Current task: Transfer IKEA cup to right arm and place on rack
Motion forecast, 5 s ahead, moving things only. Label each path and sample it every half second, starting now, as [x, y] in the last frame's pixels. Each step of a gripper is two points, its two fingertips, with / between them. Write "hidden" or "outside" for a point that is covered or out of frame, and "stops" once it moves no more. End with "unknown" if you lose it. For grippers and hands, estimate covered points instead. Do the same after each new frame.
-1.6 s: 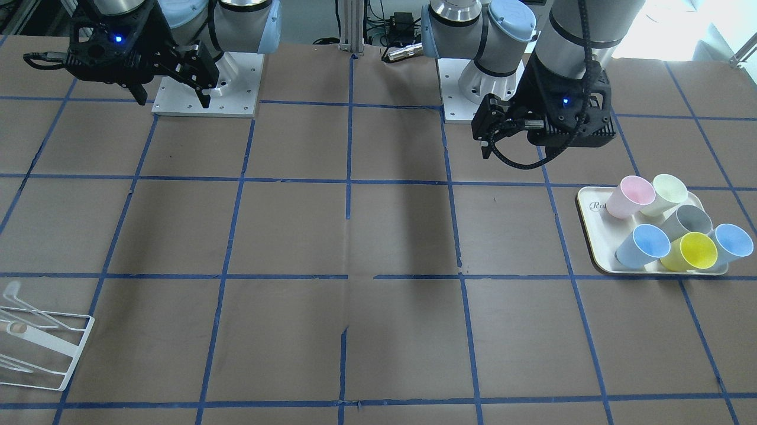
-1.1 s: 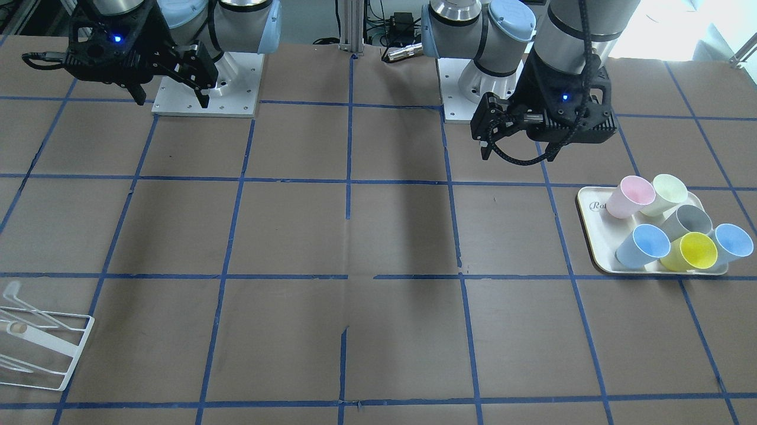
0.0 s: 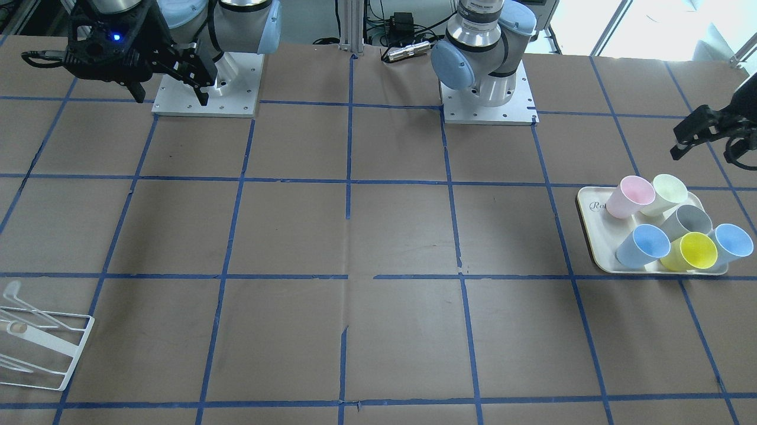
robot's left gripper: [725, 159]/[675, 156] outside/[719, 172] [755, 199]/[714, 193] [740, 214]/[702, 207] [738, 225]/[699, 218] [745, 224]/[704, 218] [740, 224]/[700, 217] [730, 226]/[691, 220] [719, 225]/[683, 220] [712, 229]/[683, 224] [711, 228]/[691, 225]
robot's right gripper: [203, 102]/[146, 100] [210, 112]/[156, 106] [267, 144]/[228, 139] [290, 127]/[261, 134] [309, 88]/[281, 114] [325, 66]/[305, 104] [332, 59]/[321, 103] [332, 54]/[325, 100] stops

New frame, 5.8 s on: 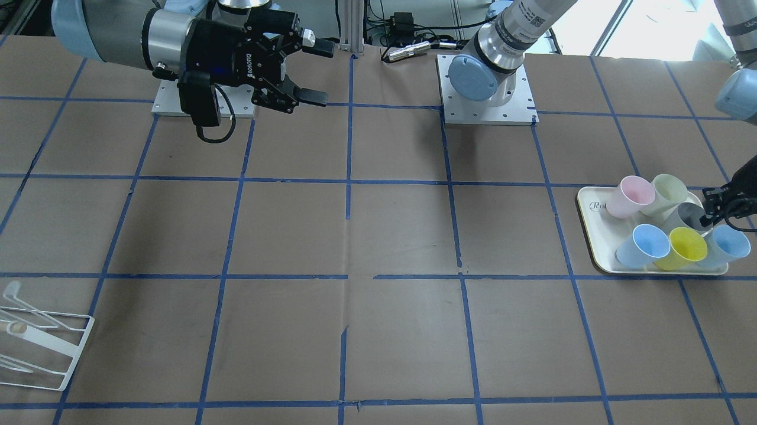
pale grey plastic cup: [685, 220] [685, 215] [703, 203] [711, 178] [676, 153] [597, 145] [521, 135] [458, 121] [411, 108] [389, 96] [381, 87]
robot's left gripper: [707, 224]/[702, 223] [705, 219]/[703, 218] [730, 209]/[729, 208] [744, 174]/[743, 174] [703, 163]/[702, 162] [613, 161]/[613, 160] [531, 152]/[531, 151] [460, 138]/[460, 137] [424, 126]/[424, 124] [407, 119]/[407, 117] [395, 109]/[395, 108]
robot's right gripper: [332, 53]/[326, 97] [332, 53]/[326, 97] [332, 53]/[326, 98] [330, 45]/[328, 93] [329, 44]/[328, 93] [327, 60]/[329, 105] [328, 72]/[330, 113] [329, 76]/[332, 115] [332, 90]/[335, 124] [338, 93]/[341, 122] [347, 81]/[348, 111]

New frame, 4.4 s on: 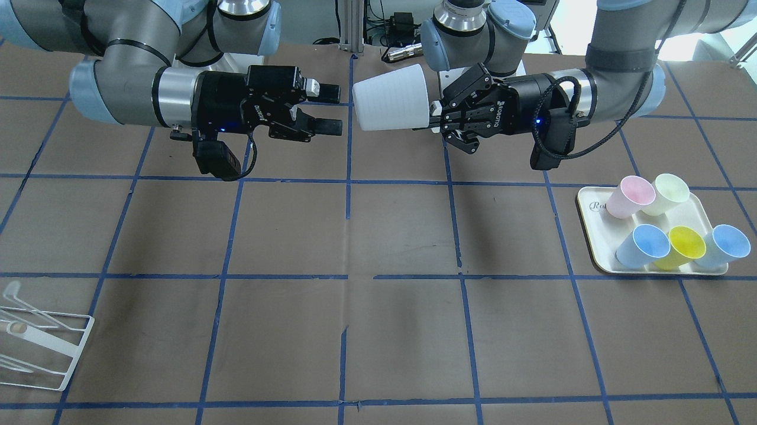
pale grey plastic cup: [392, 98] [383, 89] [378, 85] [376, 84] [376, 83] [370, 91] [352, 114] [333, 137] [260, 163] [179, 189] [127, 211]
robot's left gripper: [409, 121]/[409, 119] [397, 111]/[397, 109] [392, 108]/[392, 106] [391, 107]/[391, 104] [394, 122]/[395, 83] [424, 131]/[429, 74] [486, 113]/[496, 58] [501, 113]/[504, 65] [491, 148]/[463, 120] [500, 180]/[451, 173] [531, 178]/[475, 180]
robot's right gripper: [338, 96]/[341, 126] [344, 83]/[346, 113] [351, 78]/[351, 105] [358, 82]/[358, 100] [358, 80]/[358, 98] [356, 81]/[356, 98] [347, 84]/[348, 100] [324, 130]/[314, 138] [273, 166]/[253, 165] [191, 183]/[161, 178] [107, 189]/[69, 183]

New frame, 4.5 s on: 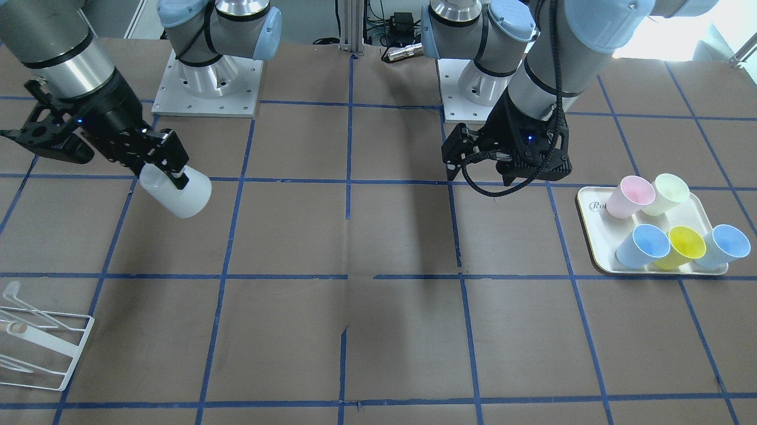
pale grey plastic cup: [176, 190] [125, 212] [73, 234] [22, 256] [17, 270] [13, 280] [10, 290] [15, 296] [21, 302] [25, 303] [29, 303]
robot's left gripper: [501, 181]/[451, 175] [532, 178]/[476, 179] [532, 167]/[477, 171] [528, 164]/[473, 166] [522, 170]/[467, 169] [517, 170]/[463, 168] [514, 169]/[460, 165] [515, 167]/[460, 164] [513, 165]/[459, 162] [515, 164]/[461, 162] [531, 158]/[476, 159]
robot's right gripper: [188, 184]/[157, 178] [105, 190]/[66, 183] [58, 223]/[16, 215] [25, 245]/outside [19, 260]/outside [3, 273]/outside [8, 280]/outside [16, 287]/outside [25, 294]/outside [25, 307]/outside [28, 307]/outside

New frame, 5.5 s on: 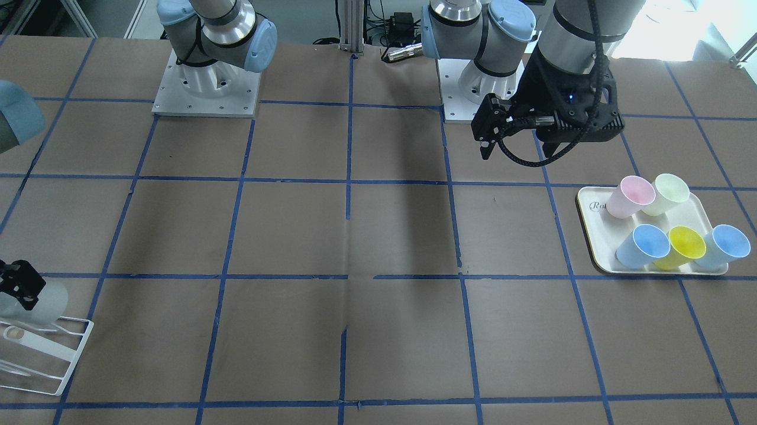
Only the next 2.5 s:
robot's right gripper: [32, 303]/outside [37, 258]/outside [89, 182]/[30, 177] [159, 128]/[102, 126] [207, 108]/[152, 106] [211, 104]/[155, 103]

